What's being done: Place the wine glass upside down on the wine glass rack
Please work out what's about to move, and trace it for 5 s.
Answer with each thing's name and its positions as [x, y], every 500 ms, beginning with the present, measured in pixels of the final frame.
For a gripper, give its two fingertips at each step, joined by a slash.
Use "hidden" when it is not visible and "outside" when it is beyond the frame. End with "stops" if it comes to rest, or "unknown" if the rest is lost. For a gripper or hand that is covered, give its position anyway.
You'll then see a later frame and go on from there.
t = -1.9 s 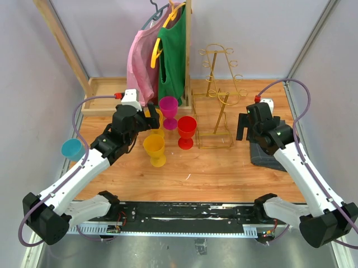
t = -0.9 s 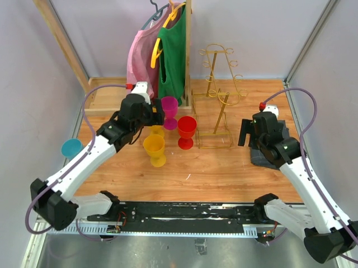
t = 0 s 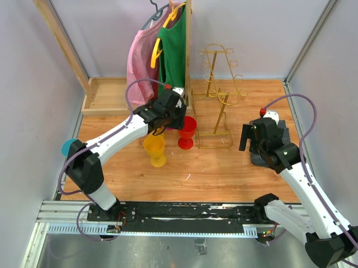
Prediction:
red wine glass: [186, 131] [186, 133] [184, 135] [187, 131] [197, 124] [196, 95] [187, 65] [178, 55] [175, 50] [172, 46] [172, 42]
robot's left gripper: [174, 122]/[183, 124] [177, 125]/[179, 126] [176, 126]/[176, 126] [177, 122]/[177, 122] [185, 113]/[185, 113] [184, 82]/[184, 82] [179, 55]/[179, 55] [171, 45]/[171, 45] [166, 41]/[166, 41] [166, 40]/[166, 40] [167, 38]/[167, 38]
robot's right gripper: [245, 142]/[267, 145] [245, 143]/[268, 146] [246, 143]/[268, 146] [249, 142]/[272, 147] [261, 137]/[286, 144] [261, 111]/[287, 116] [240, 83]/[264, 81] [223, 59]/[235, 53] [233, 42]/[226, 37] [225, 49]/[215, 43] [214, 46]/[204, 42]

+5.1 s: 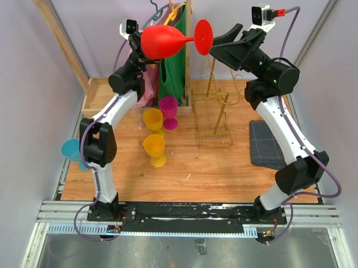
red wine glass: [172, 41] [172, 41] [175, 41] [198, 29] [244, 22] [258, 43] [251, 54] [240, 54] [233, 56] [230, 59] [228, 63]
robot's left gripper: [167, 38]/[167, 38] [168, 38]/[167, 38] [170, 40]/[168, 40] [164, 45]/[157, 43] [162, 47]/[156, 48] [164, 45]/[162, 45] [162, 52]/[163, 52] [160, 57]/[162, 56] [160, 58]/[162, 57] [160, 60]/[163, 60] [160, 61]/[163, 60]
robot's right gripper: [211, 47]/[201, 42] [205, 45]/[202, 44] [199, 48]/[199, 48] [217, 42]/[217, 41] [248, 28]/[249, 29] [258, 41]/[258, 41] [251, 48]/[251, 48] [239, 47]/[239, 47] [232, 50]/[232, 50] [230, 52]/[230, 52] [228, 51]/[229, 53]

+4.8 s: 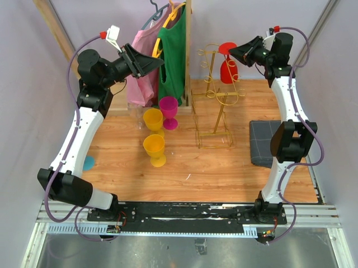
robot's left gripper: [160, 61]/[163, 60] [161, 63]/[163, 62] [159, 64]/[162, 63] [151, 82]/[156, 81] [154, 105]/[160, 106] [164, 106]/[170, 108] [170, 105]/[177, 108] [171, 105]/[177, 108] [175, 109]/[175, 110] [177, 111]/[178, 111] [180, 103]/[180, 103]
robot's right gripper: [229, 51]/[230, 53] [228, 52]/[228, 54] [226, 54]/[227, 57] [233, 46]/[235, 49] [233, 50]/[235, 53] [234, 53]/[236, 55] [235, 55]/[237, 57] stops

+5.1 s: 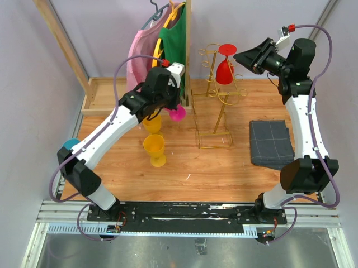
magenta wine glass: [173, 105] [167, 86] [171, 69] [177, 57] [178, 49] [177, 42] [176, 40] [176, 40] [178, 40] [192, 37] [240, 22]
robot's left gripper: [179, 101]/[179, 101] [168, 85]/[168, 85] [162, 64]/[162, 64] [166, 56]/[166, 57] [160, 50]/[160, 51] [154, 37]/[154, 37] [153, 36]/[153, 36] [153, 36]/[152, 36] [156, 36]/[149, 36] [156, 41]/[144, 40] [153, 44]/[142, 43]
robot's right gripper: [235, 56]/[237, 59] [235, 56]/[237, 59] [235, 55]/[237, 59] [239, 49]/[240, 51] [234, 42]/[234, 42] [227, 35]/[223, 36] [221, 35]/[215, 34] [211, 38]/[208, 38] [209, 39]/[209, 39] [218, 36]/[217, 36] [260, 24]/[259, 24]

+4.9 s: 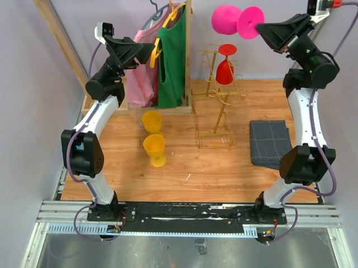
magenta wine glass: [237, 21] [260, 26] [258, 48] [251, 62] [242, 67] [237, 70] [232, 72] [230, 74] [229, 75] stops
robot's left gripper: [153, 44]/[142, 43] [155, 51]/[145, 52] [155, 57]/[147, 60] [156, 59]/[148, 62] [156, 59]/[149, 62] [156, 60]/[148, 64] [156, 61]/[149, 63] [156, 61]/[149, 63] [157, 61]/[150, 64] [157, 62]/[150, 65] [155, 68]/[154, 69]
robot's right gripper: [258, 24]/[257, 24] [276, 25]/[276, 25] [268, 44]/[268, 44] [260, 51]/[260, 51] [247, 59]/[247, 59] [244, 61]/[244, 61] [238, 60]/[238, 61] [235, 63]/[235, 64] [234, 66]/[234, 70] [237, 65]/[238, 69] [249, 70]/[250, 73]

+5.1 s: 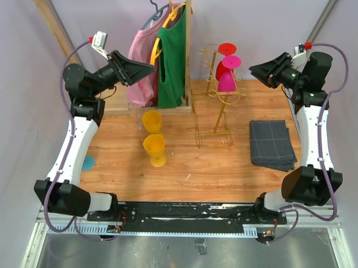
yellow wine glass: [153, 124] [153, 124] [153, 124] [153, 124] [154, 123] [157, 121] [169, 103] [191, 107] [190, 89] [188, 68] [185, 55]
robot's left gripper: [153, 66]/[154, 67] [150, 97]/[158, 96] [152, 116]/[160, 117] [154, 123]/[163, 125] [159, 125]/[161, 126] [163, 119]/[163, 119] [169, 99]/[169, 99] [187, 108]/[187, 108] [176, 92]/[176, 92] [168, 65]/[168, 65] [164, 52]/[164, 52]
robot's right gripper: [251, 68]/[252, 72] [254, 63]/[256, 67] [254, 63]/[256, 67] [253, 65]/[255, 69] [253, 66]/[255, 69] [253, 65]/[255, 69] [253, 65]/[255, 69] [253, 66]/[255, 69] [252, 65]/[254, 69] [246, 56]/[247, 58] [236, 44]/[233, 46]

